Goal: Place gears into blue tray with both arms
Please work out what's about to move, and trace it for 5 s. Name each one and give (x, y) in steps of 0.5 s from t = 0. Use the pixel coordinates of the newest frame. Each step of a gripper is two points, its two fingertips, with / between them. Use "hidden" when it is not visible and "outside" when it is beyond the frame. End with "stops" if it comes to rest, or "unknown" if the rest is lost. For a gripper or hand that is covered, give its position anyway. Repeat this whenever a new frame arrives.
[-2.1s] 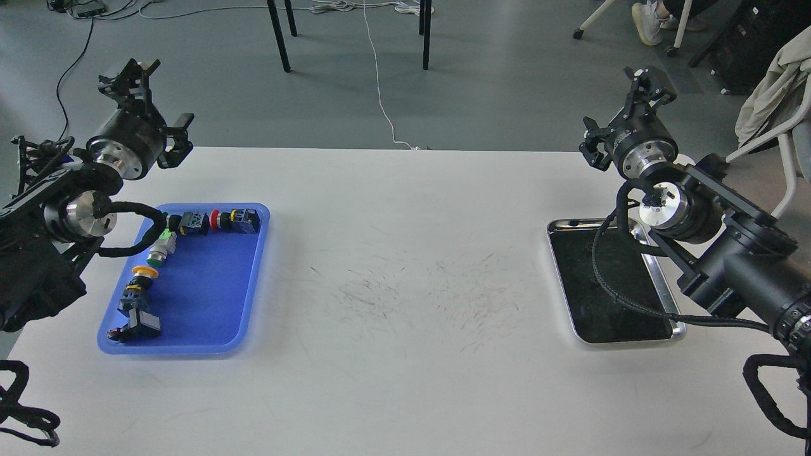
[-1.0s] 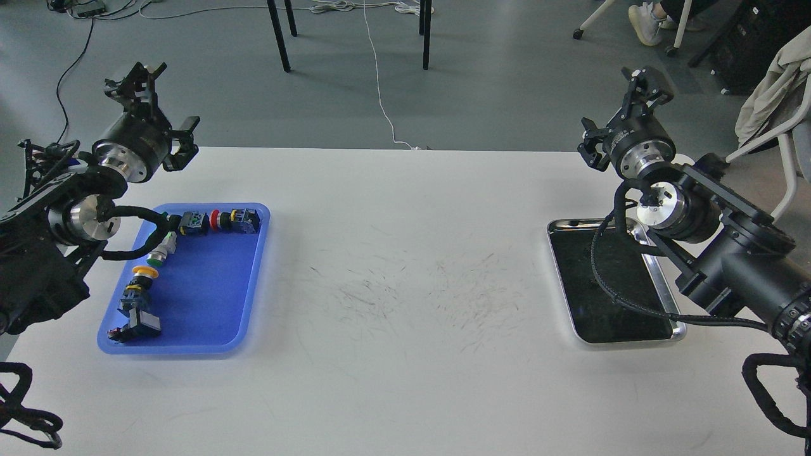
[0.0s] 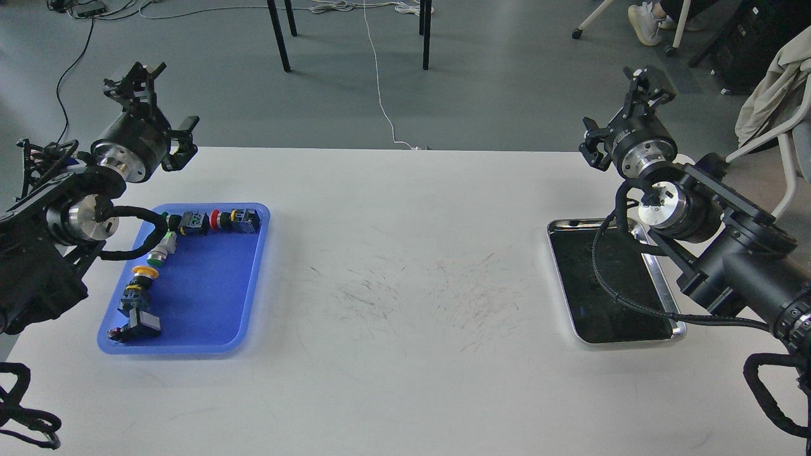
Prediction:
robot's right gripper: (626, 69)/(588, 115) (627, 70)/(589, 116) (646, 78)/(625, 129) (620, 96)/(633, 142) (609, 133)/(641, 160) (595, 208)/(636, 195) (593, 243)/(629, 227) (581, 251)/(609, 238) (595, 253)/(618, 240) (587, 251)/(609, 238) (591, 257)/(610, 246)

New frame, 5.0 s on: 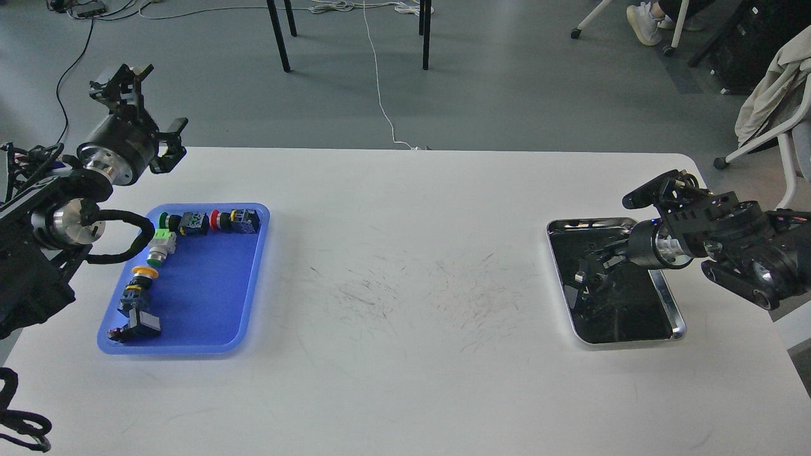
small black gear: (592, 248) (592, 248) (591, 245) (577, 221) (498, 202) (415, 186) (371, 213) (368, 261) (377, 281) (369, 286) (351, 293)
robot's left gripper: (145, 71)/(179, 119) (144, 70)/(179, 118) (144, 70)/(179, 118) (136, 69)/(171, 118) (107, 62)/(145, 111) (87, 56)/(126, 107) (71, 53)/(112, 105) (73, 56)/(113, 107) (65, 53)/(106, 105) (62, 52)/(104, 105) (57, 55)/(99, 107)
robot's right gripper: (590, 257)/(609, 246) (586, 253)/(597, 246) (594, 253)/(595, 253) (586, 226)/(586, 226) (468, 168)/(469, 168) (389, 169)/(389, 169) (371, 215)/(372, 214) (369, 271)/(369, 271) (377, 290)/(381, 278) (375, 294)/(383, 272) (362, 256)/(384, 220)

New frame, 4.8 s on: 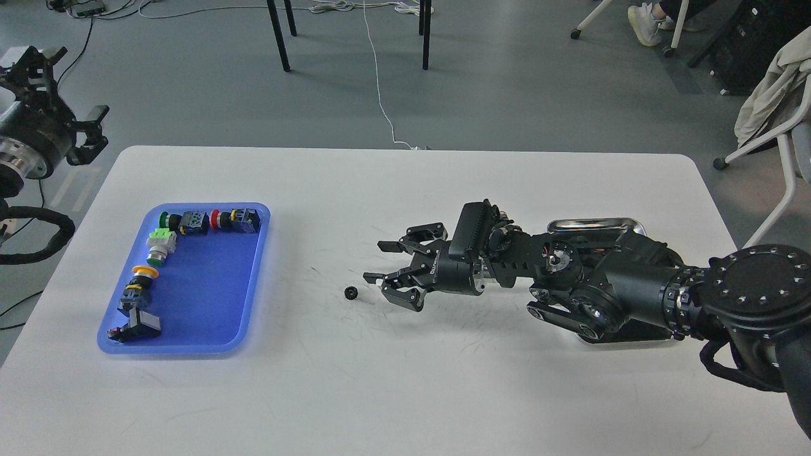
robot's left gripper: (56, 53)/(98, 106) (73, 60)/(112, 112) (155, 52)/(171, 106) (233, 134)/(213, 164) (269, 191)/(240, 188) (317, 209)/(288, 187) (355, 224)/(331, 182) (354, 256)/(336, 210) (357, 283)/(343, 239) (371, 300)/(361, 261) (374, 303)/(364, 265)
robot's right gripper: (371, 290)/(384, 257) (357, 124)/(394, 114) (523, 10)/(547, 39) (639, 12)/(643, 56) (676, 40)/(675, 85) (691, 38)/(689, 84) (694, 38)/(692, 83) (741, 37)/(732, 85) (724, 58)/(696, 106) (707, 40)/(679, 89) (694, 61)/(669, 109)

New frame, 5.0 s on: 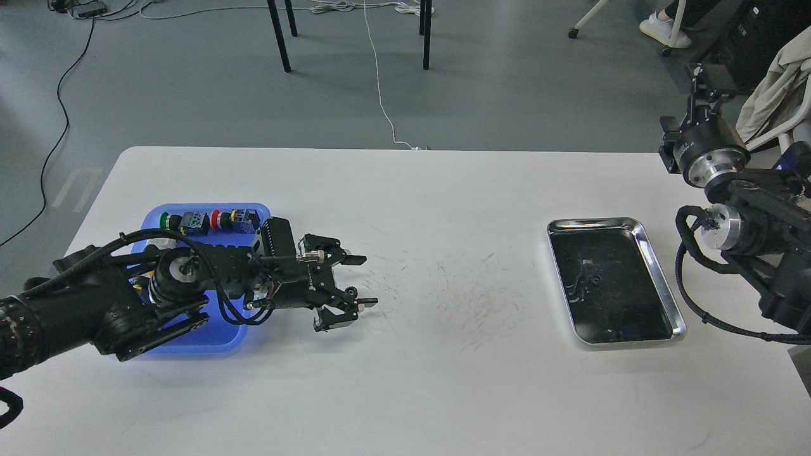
small black gear: (351, 293) (351, 293) (351, 293) (351, 293) (351, 293) (350, 293) (350, 290) (352, 290) (357, 295) (351, 296) (334, 274)
robot's left gripper: (375, 303)/(364, 265) (369, 304)/(361, 273) (365, 307)/(358, 281) (358, 307)/(351, 281) (355, 312)/(349, 287) (348, 312)/(343, 293) (343, 304)/(339, 286) (346, 306)/(343, 291) (357, 313)/(354, 299) (354, 306)/(353, 301) (339, 285)/(338, 280)
robot's right gripper: (693, 62)/(668, 110) (672, 89)/(649, 135) (675, 87)/(651, 134) (673, 88)/(649, 135) (673, 89)/(650, 136) (672, 93)/(649, 139) (671, 94)/(649, 140) (670, 95)/(648, 141) stops

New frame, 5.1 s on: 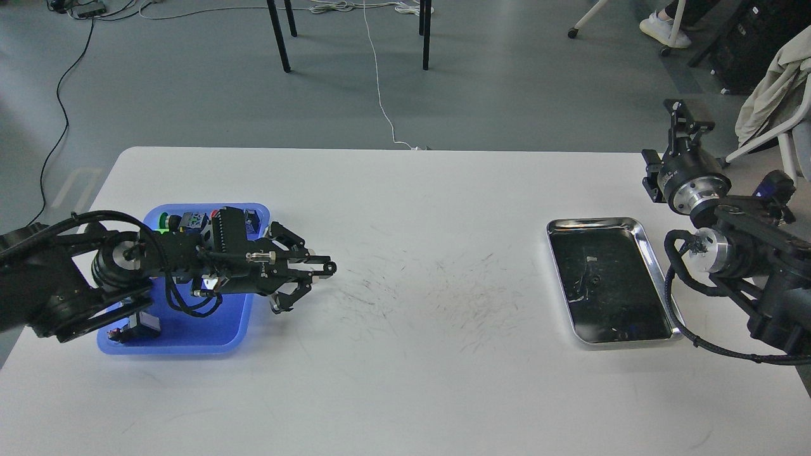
small black gear: (329, 267) (235, 226) (208, 245) (211, 251) (211, 256) (211, 261) stops
robot's left gripper: (329, 274)/(328, 269) (223, 233)/(221, 228) (206, 250)/(204, 246) (212, 258)/(207, 249) (207, 261)/(196, 242) (198, 206)/(172, 183) (178, 101)/(139, 100) (175, 30)/(163, 66) (184, 34)/(192, 80) (187, 51)/(199, 96) (179, 59)/(193, 105)
robot's right gripper: (668, 100)/(647, 146) (669, 99)/(647, 145) (674, 97)/(652, 144) (674, 98)/(652, 144) (675, 97)/(653, 143) (685, 91)/(662, 139) (690, 82)/(668, 132) (677, 84)/(668, 133) (637, 117)/(648, 153) (646, 190)/(682, 196) (647, 202)/(686, 195)

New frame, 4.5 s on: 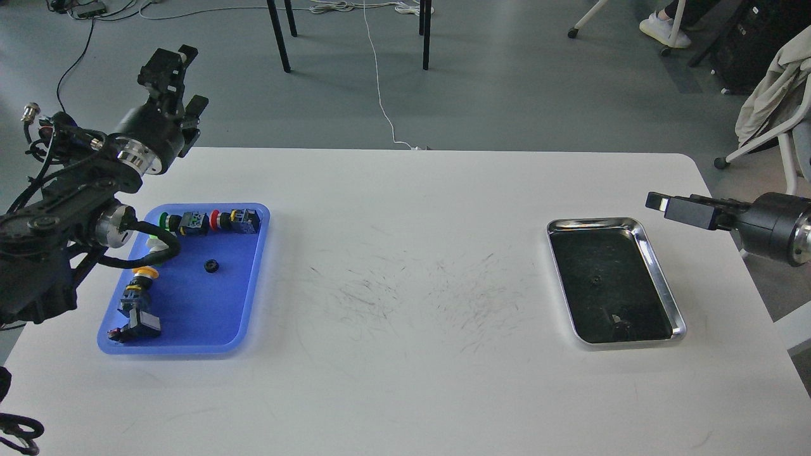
robot's left gripper: (186, 51)/(199, 96) (178, 59)/(193, 105) (182, 70)/(202, 117) (168, 58)/(196, 107) (154, 56)/(183, 105) (151, 56)/(181, 105) (146, 58)/(176, 107) (144, 62)/(173, 110) stops
robot's right gripper: (646, 192)/(683, 197) (648, 203)/(686, 196) (643, 236)/(682, 223) (633, 263)/(668, 238) (610, 275)/(642, 251) (598, 280)/(622, 256) (584, 285)/(605, 264) (589, 293)/(606, 275) (590, 289)/(603, 275) (592, 290)/(600, 281) (594, 283)/(595, 282)

